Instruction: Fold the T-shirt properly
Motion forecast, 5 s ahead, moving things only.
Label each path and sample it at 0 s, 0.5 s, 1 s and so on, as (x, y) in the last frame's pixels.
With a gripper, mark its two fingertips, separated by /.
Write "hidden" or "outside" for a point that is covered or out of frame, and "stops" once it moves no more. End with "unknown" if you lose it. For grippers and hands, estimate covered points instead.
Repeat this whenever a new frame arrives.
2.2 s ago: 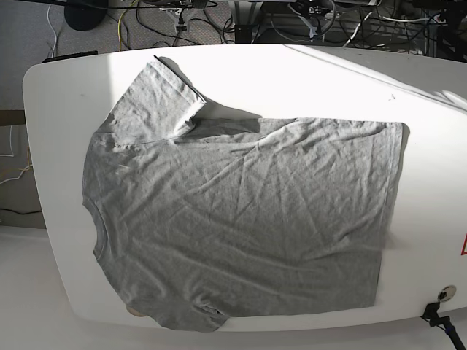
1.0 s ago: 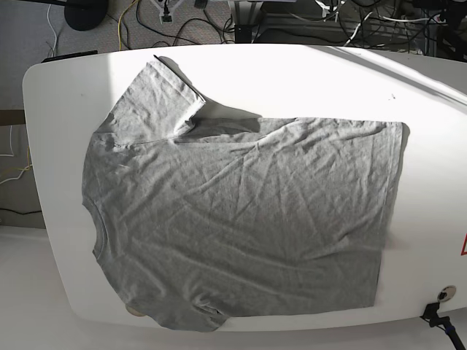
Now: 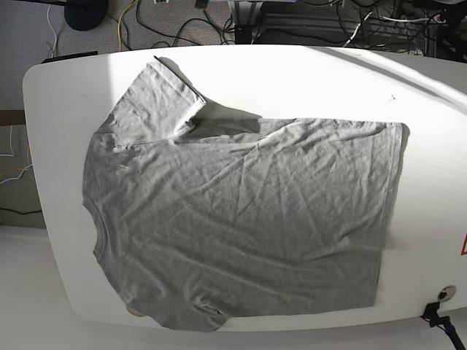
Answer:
robot's left gripper: outside outside outside (349, 22)/(348, 22) (368, 72)/(367, 72) (383, 100)/(363, 100) (395, 117)/(376, 119) (417, 125)/(401, 129) (416, 125)/(401, 129) (417, 126)/(403, 132) (412, 129)/(398, 135)
robot's right gripper: outside outside outside (150, 17)/(150, 17) (150, 53)/(149, 53) (142, 97)/(132, 92) (137, 78)/(131, 67) (155, 78)/(150, 68) (157, 78)/(156, 77) (157, 78)/(157, 77) (160, 77)/(160, 77)

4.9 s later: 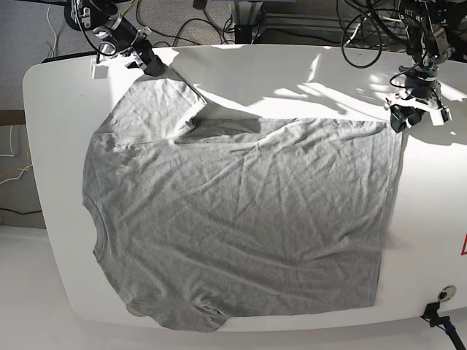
grey T-shirt: (233, 207) (233, 207) (233, 207) (234, 205) (238, 179) (241, 179) (240, 191) (240, 201) (241, 209) (243, 213) (245, 216)
robot's left gripper: (415, 126)/(402, 133) (398, 136)/(384, 141) (400, 141)/(397, 142) (399, 140)/(398, 140) (400, 99)/(399, 99) (417, 125)/(417, 125) (411, 170)/(411, 170) (407, 161)/(407, 161) (405, 174)/(404, 174) (412, 181)/(412, 181) (415, 189)/(415, 189)
robot's right gripper: (158, 77)/(158, 77) (162, 77)/(162, 76) (162, 77)/(162, 76) (164, 82)/(164, 81) (156, 44)/(156, 44) (146, 85)/(146, 84) (139, 138)/(138, 138) (147, 184)/(147, 183) (144, 212)/(143, 211) (139, 223)/(139, 223) (151, 225)/(151, 224)

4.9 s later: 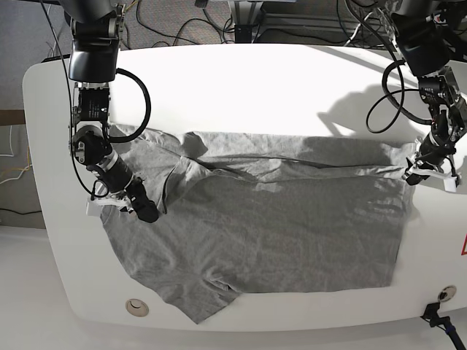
grey T-shirt: (244, 215) (246, 219) (246, 219) (246, 219) (246, 219) (246, 219) (246, 219) (246, 217) (246, 217) (252, 214) (251, 177)
robot's left gripper: (415, 186)/(414, 187) (419, 199)/(419, 200) (427, 193)/(416, 204) (460, 209)/(433, 217) (449, 174)/(419, 176) (448, 168)/(418, 170) (457, 177)/(428, 182) (434, 179)/(406, 182) (429, 166)/(403, 170) (416, 166)/(414, 166) (413, 112)/(411, 111)
robot's right gripper: (152, 223)/(152, 222) (148, 227)/(148, 227) (148, 232)/(145, 226) (132, 227)/(112, 215) (123, 168)/(94, 166) (118, 156)/(92, 153) (128, 156)/(106, 152) (125, 152)/(118, 151) (126, 152)/(120, 151) (127, 148)/(125, 148) (118, 104)/(115, 104)

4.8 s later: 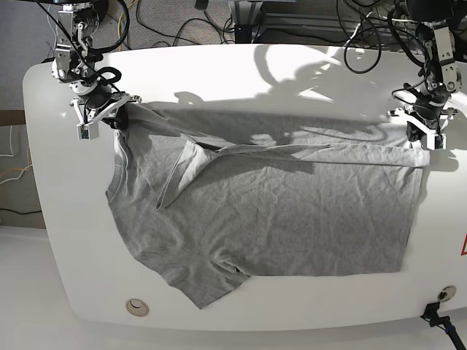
grey T-shirt: (253, 195) (249, 150) (247, 147) (246, 145) stops
robot's left gripper: (415, 139)/(413, 139) (408, 79)/(407, 79) (414, 75)/(400, 73) (424, 92)/(396, 86) (453, 157)/(424, 155) (451, 197)/(426, 201) (440, 207)/(418, 211) (441, 210)/(419, 215) (442, 202)/(420, 207) (427, 212)/(405, 215) (420, 209)/(398, 212)
robot's right gripper: (123, 126)/(121, 126) (102, 85)/(100, 85) (104, 82)/(96, 82) (98, 87)/(82, 87) (105, 155)/(88, 155) (126, 210)/(110, 209) (124, 231)/(109, 229) (135, 224)/(120, 221) (142, 224)/(134, 222) (136, 219)/(135, 219) (136, 218)/(135, 218)

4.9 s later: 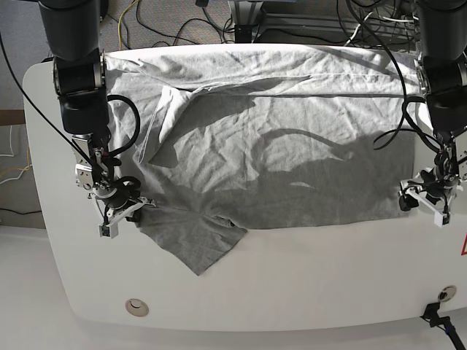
grey T-shirt: (244, 143) (244, 143) (244, 143) (246, 137) (247, 130) (247, 123) (246, 116) (246, 109) stops
robot's left gripper: (428, 210)/(406, 214) (412, 211)/(389, 214) (402, 212)/(398, 212) (409, 218)/(409, 218) (417, 203)/(416, 203) (431, 185)/(430, 185) (421, 157)/(420, 156) (430, 145)/(411, 143) (442, 153)/(419, 151) stops
robot's right gripper: (136, 218)/(135, 218) (136, 218)/(135, 218) (136, 219)/(134, 218) (131, 224)/(130, 224) (122, 212)/(121, 212) (119, 184)/(117, 184) (122, 159)/(121, 159) (124, 152)/(111, 151) (131, 192)/(114, 191) (146, 201)/(132, 198) (189, 193)/(175, 192)

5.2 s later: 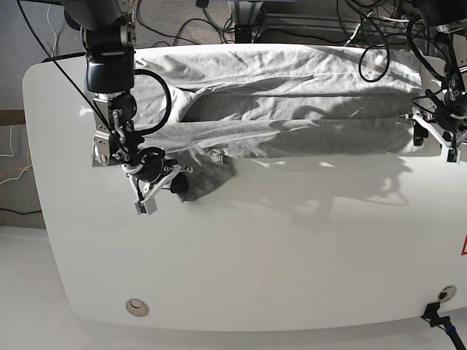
robot's right gripper: (183, 190)/(182, 190) (193, 181)/(192, 181) (196, 120)/(195, 121) (182, 100)/(179, 102) (176, 120)/(158, 130) (188, 138)/(169, 145) (195, 116)/(176, 122) (226, 88)/(210, 96) (201, 117)/(185, 126) (188, 145)/(168, 150) (142, 110)/(121, 113)

